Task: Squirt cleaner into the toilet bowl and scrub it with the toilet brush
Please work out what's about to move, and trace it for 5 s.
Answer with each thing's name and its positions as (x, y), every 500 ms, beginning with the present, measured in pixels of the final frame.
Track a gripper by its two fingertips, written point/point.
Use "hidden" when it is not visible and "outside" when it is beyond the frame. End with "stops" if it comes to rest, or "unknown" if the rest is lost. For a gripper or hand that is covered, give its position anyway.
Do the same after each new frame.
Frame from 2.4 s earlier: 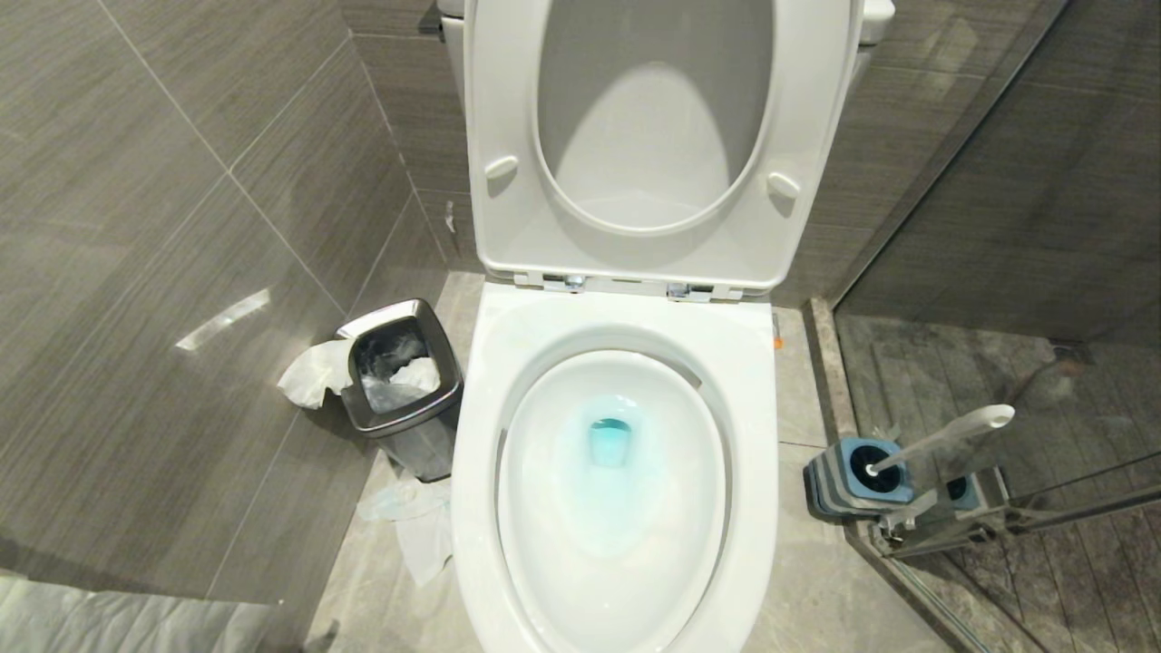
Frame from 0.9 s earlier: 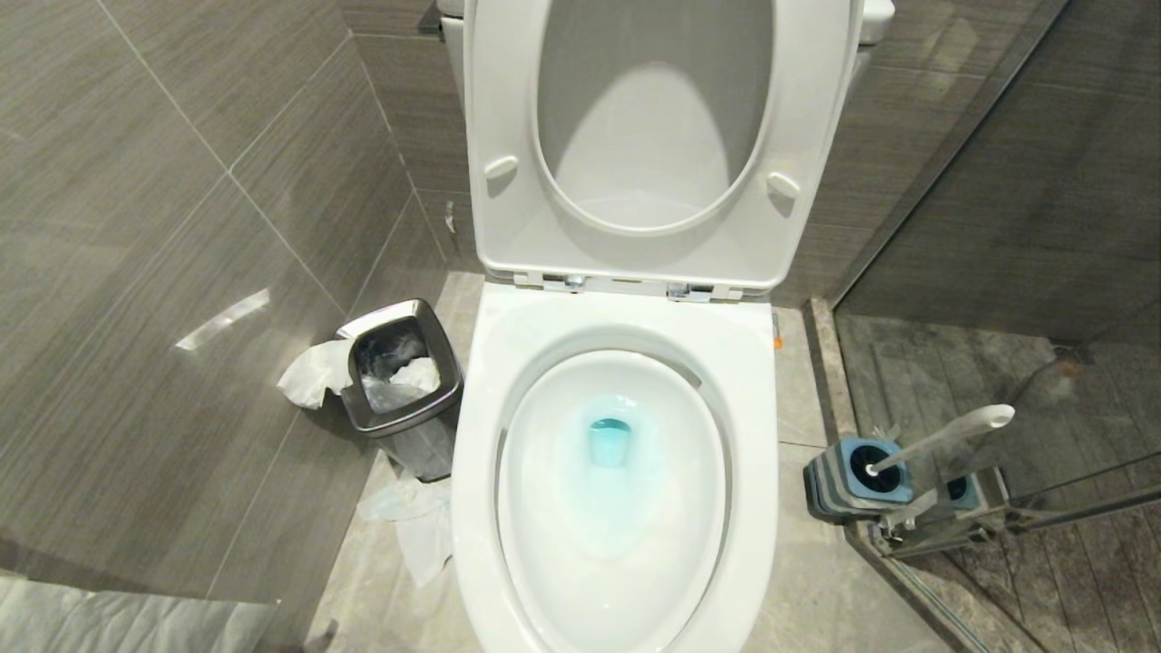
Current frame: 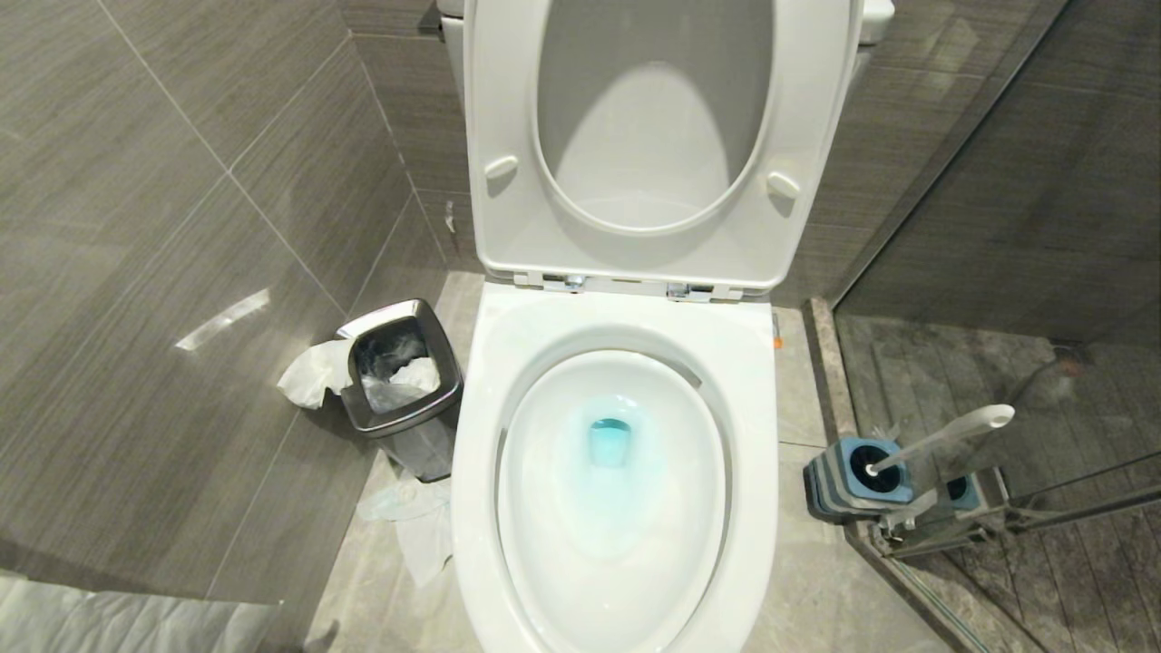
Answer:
robot's left gripper: outside outside outside (34, 56)/(38, 56) outside outside outside outside outside outside (336, 28)/(339, 28)

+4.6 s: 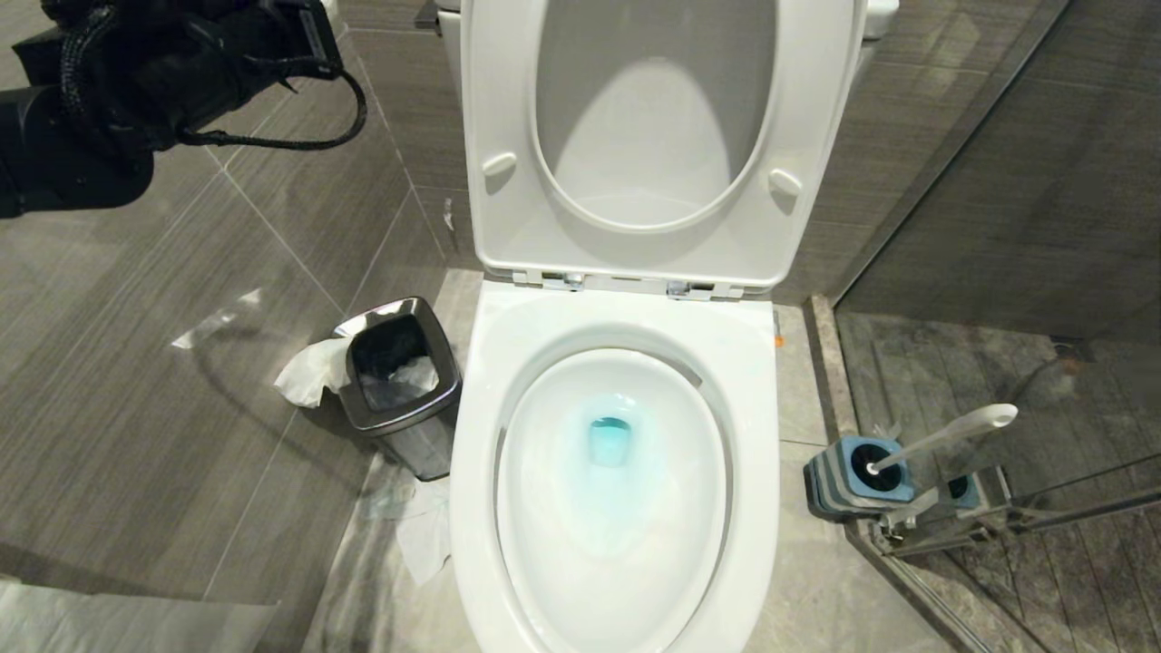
white toilet lid and seat: (653, 123) (653, 123) (653, 123) (653, 123) (654, 122) (657, 116) (660, 113) (662, 110) stops
robot's left gripper: outside (331, 22)/(334, 23) outside outside outside outside outside outside outside outside outside

